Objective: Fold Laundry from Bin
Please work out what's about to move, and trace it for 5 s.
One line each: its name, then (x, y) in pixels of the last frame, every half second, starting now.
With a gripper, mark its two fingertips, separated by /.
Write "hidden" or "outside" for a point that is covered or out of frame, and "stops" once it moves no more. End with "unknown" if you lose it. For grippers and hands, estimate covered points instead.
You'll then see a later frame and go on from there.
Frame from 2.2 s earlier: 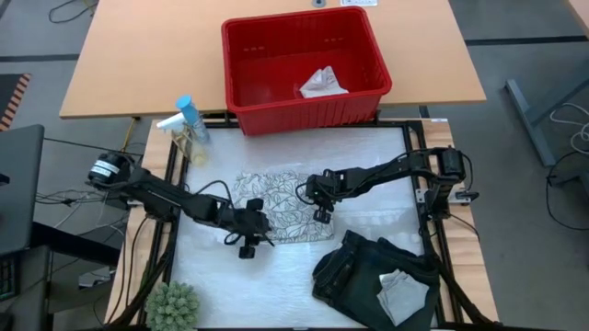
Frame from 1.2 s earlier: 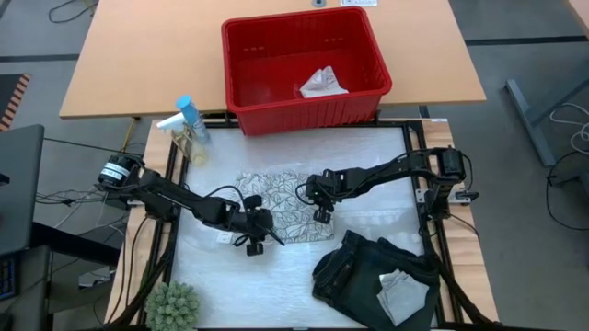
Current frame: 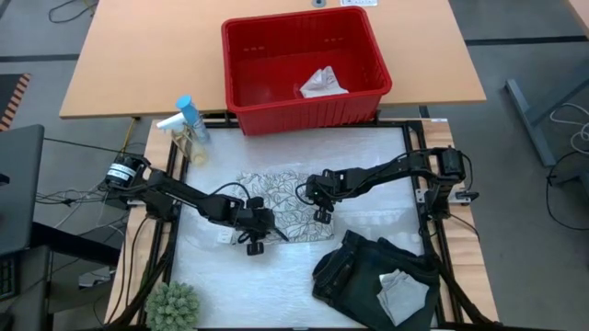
robot's left gripper: (270, 230)/(270, 233) (271, 236)/(271, 236) (259, 244)/(259, 244) (258, 241)/(258, 247) (269, 213)/(271, 221) (275, 200)/(277, 208) (272, 199)/(273, 199) (285, 187)/(285, 188) (265, 178)/(265, 178) (253, 169)/(253, 169) (254, 171)/(254, 171)
robot's right gripper: (315, 201)/(315, 200) (315, 201)/(316, 200) (316, 201)/(316, 201) (317, 201)/(317, 201) (316, 201)/(316, 201) (316, 201)/(316, 201) (316, 202)/(316, 202) (306, 202)/(306, 201) (317, 174)/(317, 174) (363, 169)/(362, 168) (362, 181)/(361, 180)

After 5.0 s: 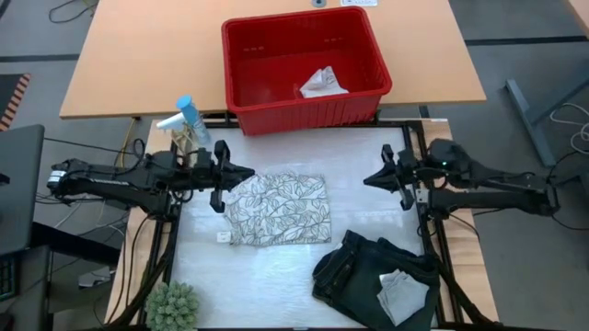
white leaf-patterned cloth: (279, 210) (279, 210) (279, 210) (279, 210) (280, 208) (297, 205) (310, 203) (313, 203) stops
robot's left gripper: (254, 171)/(254, 171) (279, 189)/(279, 189) (285, 213)/(286, 219) (286, 215)/(287, 222) (286, 215)/(288, 221) (302, 200)/(304, 206) (303, 203)/(303, 203) (302, 212)/(302, 212) (307, 215)/(307, 215) (318, 211)/(318, 211) (296, 204)/(296, 204)
robot's right gripper: (362, 181)/(361, 180) (344, 198)/(344, 197) (327, 200)/(333, 196) (319, 208)/(327, 204) (323, 206)/(323, 206) (339, 202)/(339, 202) (348, 194)/(349, 193) (349, 193)/(349, 193) (347, 195)/(347, 195) (332, 189)/(333, 189) (329, 187)/(330, 187)

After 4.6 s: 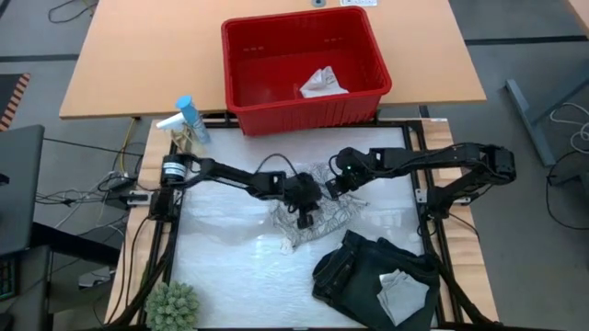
white leaf-patterned cloth: (317, 203) (315, 202) (313, 202) (311, 202) (317, 201) (322, 200) (319, 200) (314, 200) (310, 205) (307, 209) (306, 210)
robot's left gripper: (319, 208)/(319, 208) (293, 207)/(293, 207) (286, 214)/(286, 214) (291, 213)/(291, 213) (304, 205)/(304, 205) (319, 206)/(319, 206) (300, 202)/(300, 202) (274, 199)/(274, 199) (270, 197)/(270, 197) (270, 194)/(270, 194) (270, 191)/(270, 191)
robot's right gripper: (332, 189)/(332, 189) (329, 186)/(329, 186) (324, 186)/(325, 185) (319, 185)/(319, 184) (320, 185)/(321, 185) (328, 181)/(329, 181) (327, 175)/(328, 175) (320, 183)/(320, 183) (306, 203)/(306, 203) (295, 217)/(298, 214) (291, 226)/(294, 217)

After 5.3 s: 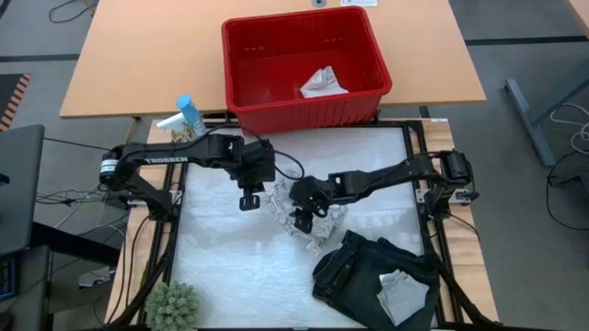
white leaf-patterned cloth: (306, 211) (307, 211) (307, 211) (307, 211) (307, 211) (305, 207) (303, 190) (306, 182) stops
robot's left gripper: (264, 191)/(264, 191) (284, 199)/(284, 199) (292, 180)/(292, 180) (299, 187)/(299, 187) (300, 200)/(300, 200) (294, 197)/(294, 197) (294, 183)/(294, 183) (290, 157)/(290, 157) (284, 162)/(287, 164) (273, 168)/(280, 170) (263, 172)/(269, 172)
robot's right gripper: (289, 216)/(292, 206) (310, 199)/(315, 190) (329, 202)/(334, 194) (326, 210)/(329, 204) (330, 226)/(331, 225) (331, 217)/(331, 217) (332, 182)/(333, 181) (333, 170)/(334, 169) (335, 171)/(348, 165) stops

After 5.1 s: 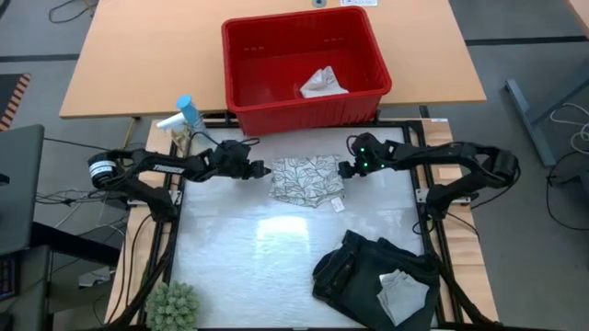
white leaf-patterned cloth: (306, 181) (306, 181) (306, 181) (306, 181) (307, 181) (307, 182) (308, 182) (315, 181) (331, 184) (345, 204) (359, 224)
robot's left gripper: (264, 171)/(271, 170) (273, 173)/(279, 173) (270, 174)/(277, 174) (269, 172)/(276, 171) (271, 170)/(279, 170) (282, 176)/(289, 175) (285, 178)/(288, 178) (296, 177)/(296, 177) (318, 174)/(318, 174) (336, 176)/(336, 176) (343, 201)/(343, 201)
robot's right gripper: (337, 173)/(348, 171) (336, 175)/(347, 173) (335, 176)/(346, 173) (335, 176)/(346, 173) (335, 176)/(346, 173) (335, 177)/(345, 174) (331, 183)/(336, 182) (330, 170)/(331, 170) (345, 173)/(346, 172) (359, 186)/(360, 186) (377, 226)/(378, 226)

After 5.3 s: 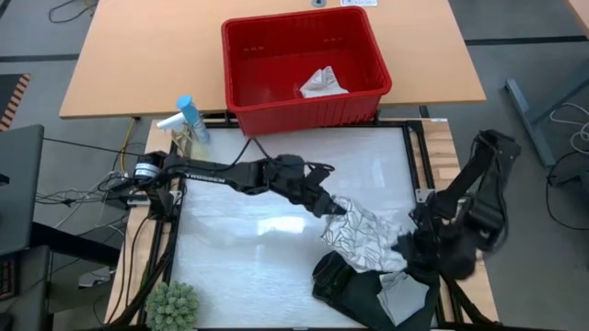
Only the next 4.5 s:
white leaf-patterned cloth: (367, 235) (379, 265) (384, 289) (383, 290) (383, 284) stops
robot's left gripper: (345, 211)/(345, 211) (364, 242)/(364, 242) (367, 268)/(367, 268) (365, 276)/(365, 276) (354, 258)/(354, 259) (352, 249)/(356, 252) (355, 247)/(358, 251) (342, 243)/(344, 246) (323, 229)/(323, 229) (299, 237)/(299, 237)
robot's right gripper: (394, 250)/(395, 250) (405, 282)/(406, 281) (411, 302)/(412, 301) (415, 305)/(417, 304) (422, 292)/(424, 291) (421, 299)/(425, 297) (423, 298)/(434, 291) (405, 282)/(408, 279) (355, 263)/(355, 263) (371, 285)/(371, 285)

